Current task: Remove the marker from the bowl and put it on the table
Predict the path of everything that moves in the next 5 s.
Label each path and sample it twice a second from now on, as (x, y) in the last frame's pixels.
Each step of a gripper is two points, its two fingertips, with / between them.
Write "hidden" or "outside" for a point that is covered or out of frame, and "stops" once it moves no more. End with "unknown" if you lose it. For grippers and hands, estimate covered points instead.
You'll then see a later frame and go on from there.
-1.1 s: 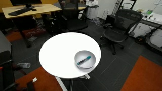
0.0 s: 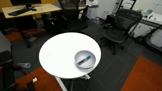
gripper: outside (46, 7)/(44, 3) (69, 29)/(64, 23) (77, 41)/(71, 34) (81, 49)/(75, 42) (85, 55)/(79, 47) (86, 58)/(81, 51) (86, 61)/(81, 54) (87, 63)/(82, 55) (88, 63)/(83, 56) (88, 63)/(84, 58)

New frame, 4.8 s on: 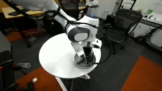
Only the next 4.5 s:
teal and black marker: (84, 60) (85, 59) (85, 58) (84, 55) (78, 48) (73, 45) (69, 49) (64, 54) (63, 58) (64, 61)
gripper: (88, 63)/(83, 56) (87, 62)/(85, 59) (87, 61)/(86, 59) (89, 55)/(88, 54) (86, 47)/(85, 45) (73, 44)/(72, 42) (67, 48)/(66, 47) (66, 55)/(65, 53) (65, 58)/(65, 56) (69, 56)/(66, 51)

